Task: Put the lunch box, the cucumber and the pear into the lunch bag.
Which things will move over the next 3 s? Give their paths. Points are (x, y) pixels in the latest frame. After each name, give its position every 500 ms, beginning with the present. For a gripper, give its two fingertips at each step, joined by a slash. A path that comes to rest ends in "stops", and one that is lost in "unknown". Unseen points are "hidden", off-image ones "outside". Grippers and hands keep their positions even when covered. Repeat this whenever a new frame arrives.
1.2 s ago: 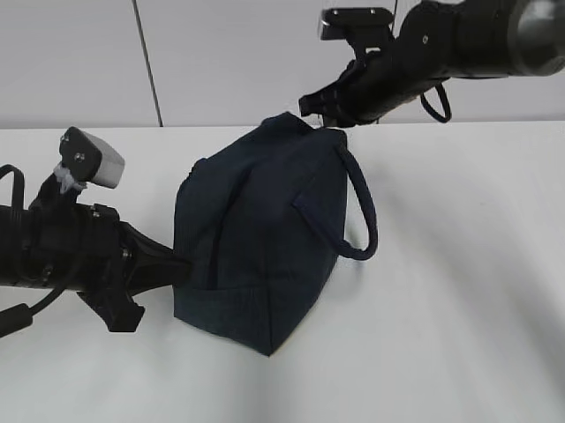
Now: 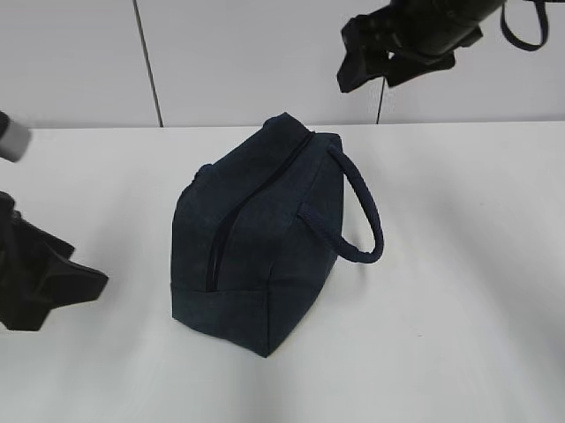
robot's left gripper: (84, 266)/(106, 286) outside outside outside stops
robot's right gripper: (343, 83)/(382, 79) (504, 231)/(554, 212) outside outside outside stops

